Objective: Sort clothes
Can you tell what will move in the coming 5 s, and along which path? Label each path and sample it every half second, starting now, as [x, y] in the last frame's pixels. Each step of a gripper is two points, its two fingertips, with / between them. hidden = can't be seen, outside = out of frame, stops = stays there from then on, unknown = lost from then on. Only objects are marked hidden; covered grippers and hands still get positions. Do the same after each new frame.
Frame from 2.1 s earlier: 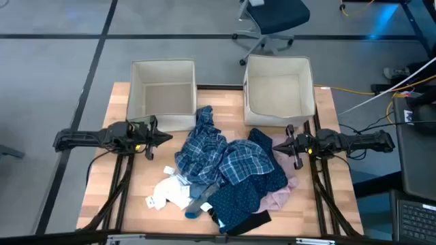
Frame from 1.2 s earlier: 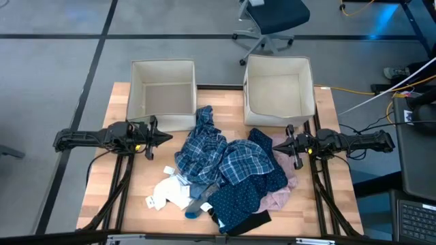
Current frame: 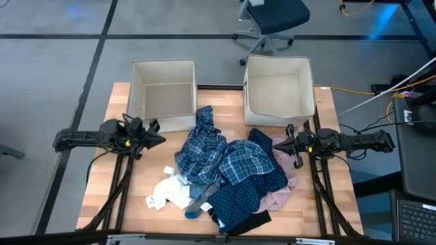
white sock: [164, 192] [164, 192] [164, 192] [164, 192] [164, 192] [165, 192] [166, 190] [171, 179] [181, 153] [180, 106] [168, 90]
robot's left gripper: [166, 141]/[166, 141] [171, 142]/[171, 142] [181, 165]/[181, 165] [173, 184]/[173, 184] [170, 179]/[171, 181] [167, 180]/[169, 188] [168, 181]/[169, 186] [170, 180]/[170, 180] [180, 147]/[180, 147] [173, 97]/[173, 97] [161, 79]/[161, 80]
robot's right gripper: [273, 147]/[273, 147] [272, 141]/[272, 141] [273, 137]/[273, 137] stops

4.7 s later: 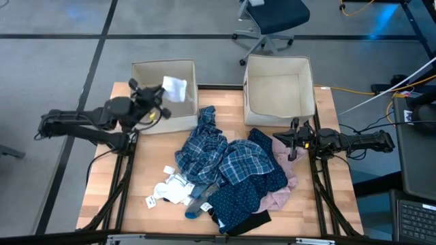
white sock: [174, 89] [164, 91] [166, 99] [168, 108] [173, 117] stops
white sock: [170, 193] [170, 193] [170, 193] [170, 193] [170, 193] [170, 193] [170, 193] [170, 193] [171, 193] [173, 189] [176, 169]
robot's left gripper: [166, 82]/[167, 83] [159, 83]/[160, 84] [159, 86]/[165, 91] [153, 101]/[159, 107] [166, 132]/[168, 138] [166, 166]/[169, 174] [159, 181]/[163, 188] [159, 184]/[163, 191] [159, 184]/[160, 186] [158, 180]/[158, 180] [169, 158]/[169, 159]

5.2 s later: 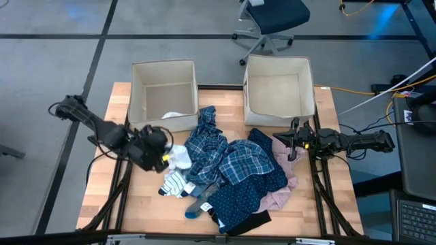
white sock: [178, 157] [172, 115] [162, 97] [164, 104] [166, 112] stops
striped sock: [173, 182] [173, 182] [173, 182] [173, 182] [173, 182] [173, 182] [173, 182] [173, 182] [173, 182] [176, 180] [176, 173]
robot's left gripper: [171, 146]/[171, 146] [161, 103]/[161, 104] [140, 79]/[141, 79] [148, 90]/[151, 92] [152, 104]/[157, 108] [176, 117]/[178, 123] [177, 156]/[179, 162] [167, 178]/[170, 184] [167, 184]/[169, 190] [167, 186]/[167, 186] [164, 179]/[164, 179]

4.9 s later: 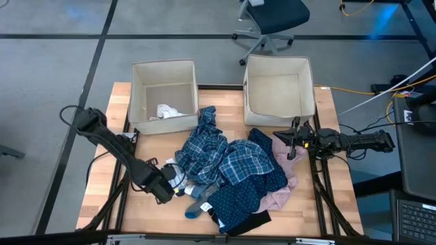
striped sock: [176, 176] [178, 158] [167, 118] [159, 88] [165, 99] [168, 105] stops
robot's left gripper: [163, 181]/[163, 182] [172, 159]/[172, 159] [167, 108]/[168, 109] [154, 87]/[154, 87] [154, 85]/[159, 88] [182, 103]/[185, 111] [185, 143]/[186, 152] [176, 161]/[180, 170] [169, 166]/[173, 175] [169, 168]/[170, 173] [172, 170]/[172, 170]

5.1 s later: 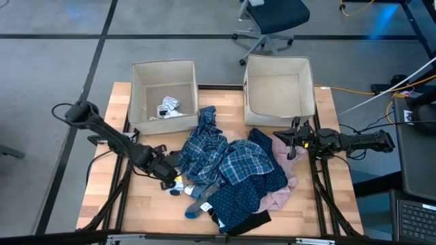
striped sock: [174, 181] [189, 150] [175, 96] [173, 102] [171, 107] stops
robot's left gripper: [174, 168]/[174, 168] [182, 137]/[182, 137] [165, 86]/[165, 86] [159, 79]/[161, 80] [161, 81]/[167, 86] [171, 99]/[176, 106] [180, 107]/[184, 114] stops
robot's right gripper: [273, 133]/[273, 133] [274, 132]/[274, 132] [274, 132]/[274, 132] [273, 133]/[274, 133] [273, 134]/[274, 131] [271, 139]/[272, 128] [252, 144]/[252, 132] [231, 154]/[231, 143] [217, 148]/[217, 137] [216, 148]/[216, 142] [215, 141]/[215, 141]

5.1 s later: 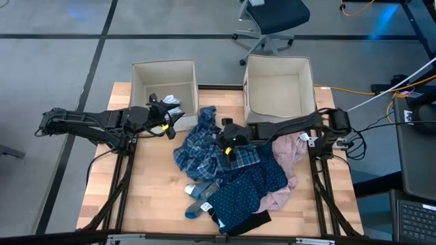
blue plaid shirt: [212, 148] [214, 135] [221, 113] [243, 77] [276, 32] [311, 11] [320, 25] [298, 54] [288, 68] [282, 77] [275, 85]
robot's right gripper: [215, 139]/[215, 139] [223, 117]/[223, 116] [238, 89]/[238, 89] [262, 45]/[262, 44] outside outside outside [319, 27]/[319, 27] [300, 47]/[301, 46] [286, 66]/[287, 65] [279, 84]/[280, 83]

